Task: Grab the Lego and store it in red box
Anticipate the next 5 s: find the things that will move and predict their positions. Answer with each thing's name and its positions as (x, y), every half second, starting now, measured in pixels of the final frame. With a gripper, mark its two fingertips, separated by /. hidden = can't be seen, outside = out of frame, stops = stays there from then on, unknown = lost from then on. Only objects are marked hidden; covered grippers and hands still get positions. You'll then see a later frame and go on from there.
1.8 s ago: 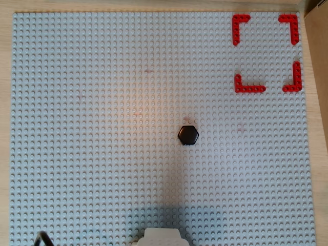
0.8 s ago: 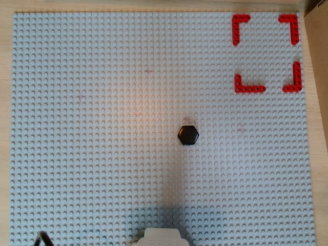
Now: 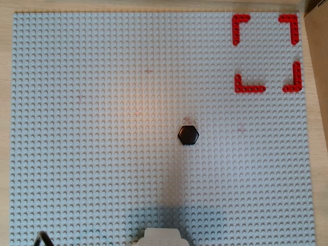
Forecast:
white robot gripper: outside outside outside outside (146, 134)/(161, 131) (179, 136)/(200, 134) (177, 140)/(209, 137) (177, 137)/(206, 135) (178, 136)/(201, 135) (182, 124)/(204, 124) (204, 91)/(230, 94)

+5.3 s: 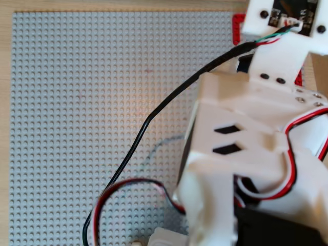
white robot gripper: (237, 63)/(265, 71) (266, 44)/(291, 55) (285, 54)/(305, 67) (264, 61)/(283, 72) (251, 62)/(272, 74) (231, 82)/(252, 91) (205, 115)/(222, 119) (181, 149)/(196, 150) (170, 182)/(185, 184) outside outside

